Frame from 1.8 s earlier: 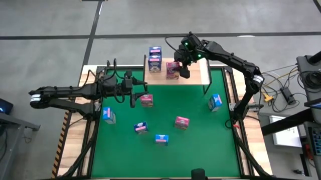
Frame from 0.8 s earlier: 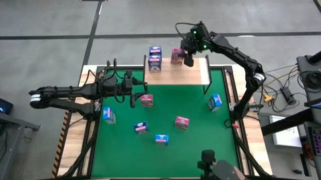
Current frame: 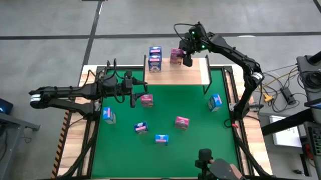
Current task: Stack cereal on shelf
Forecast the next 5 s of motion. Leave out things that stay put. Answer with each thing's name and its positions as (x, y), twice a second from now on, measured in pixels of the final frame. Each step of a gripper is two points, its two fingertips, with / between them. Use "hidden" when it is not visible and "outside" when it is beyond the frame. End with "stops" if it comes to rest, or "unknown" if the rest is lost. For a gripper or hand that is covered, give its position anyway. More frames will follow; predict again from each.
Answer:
pink cereal box: (182, 123) (182, 123) (182, 123) (182, 123) (182, 123) (182, 123) (182, 123) (182, 123) (181, 123) (178, 118) (175, 90)
robot's right gripper: (176, 55)/(177, 50) (176, 56)/(176, 50) (177, 56)/(178, 47) (173, 72)/(174, 67) (180, 107)/(180, 105) (184, 124)/(185, 119) (183, 127)/(185, 117) (182, 127)/(184, 118) (182, 125)/(183, 120) (180, 122)/(180, 117) (177, 92)/(178, 87)

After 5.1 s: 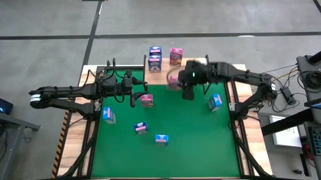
pink cereal box: (175, 83) (177, 69) (176, 68) (175, 67) stops
robot's right gripper: (178, 85)/(178, 79) (181, 68)/(182, 63) (178, 69)/(178, 64) (178, 68)/(178, 63) (178, 69)/(179, 63) (178, 69)/(179, 62) (179, 67)/(180, 59) (183, 63)/(185, 57) (186, 61)/(186, 61) (183, 58)/(183, 58) (184, 55)/(184, 55)

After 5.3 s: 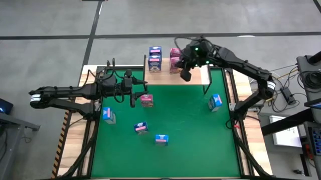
robot's right gripper: (174, 65)/(174, 65) (170, 68)/(170, 68) (170, 66)/(170, 66) (169, 64)/(169, 64) (168, 63)/(168, 63) (167, 74)/(168, 74) (169, 79)/(169, 79) (172, 78)/(172, 78) (172, 74)/(172, 74) (171, 69)/(171, 69) (170, 68)/(170, 68)

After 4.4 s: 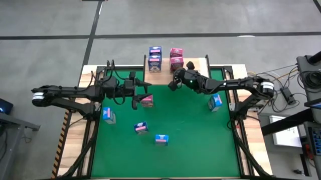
robot's right gripper: (171, 69)/(171, 69) (170, 68)/(170, 68) (171, 71)/(171, 71) (181, 56)/(181, 56) (180, 49)/(180, 49) (180, 48)/(180, 48) (180, 48)/(180, 48) (183, 50)/(183, 50) (180, 49)/(180, 49) (177, 46)/(177, 46) (175, 46)/(175, 46)

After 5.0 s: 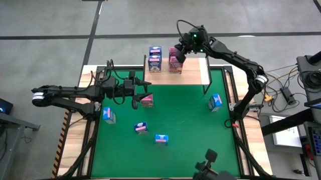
robot's left gripper: (152, 84)/(152, 92) (152, 84)/(152, 92) (152, 84)/(152, 92) (152, 84)/(152, 92) (152, 89)/(152, 97) (153, 99)/(152, 107) (158, 104)/(156, 113) (154, 102)/(153, 110) stops
robot's right gripper: (175, 46)/(175, 46) (176, 48)/(176, 48) (176, 49)/(176, 49) (178, 48)/(178, 48) (179, 76)/(179, 76) (184, 97)/(184, 97) (194, 109)/(194, 109) (215, 102)/(215, 102) (213, 102)/(217, 99) (212, 104)/(219, 99) (212, 103)/(216, 100)

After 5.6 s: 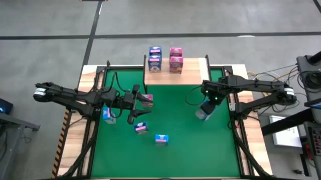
light blue cereal box: (206, 111) (195, 82) (197, 69) (194, 69) (193, 69) (194, 69) (194, 68) (194, 68) (194, 67) (194, 64) (194, 62)
robot's right gripper: (206, 109)/(208, 106) (199, 83)/(201, 80) (199, 68)/(200, 64) (195, 69)/(196, 65) (195, 69)/(197, 62) (194, 67)/(197, 61) (188, 78)/(189, 76) (190, 78)/(190, 78) (191, 74)/(191, 74) (192, 73)/(192, 73) (192, 69)/(192, 69)

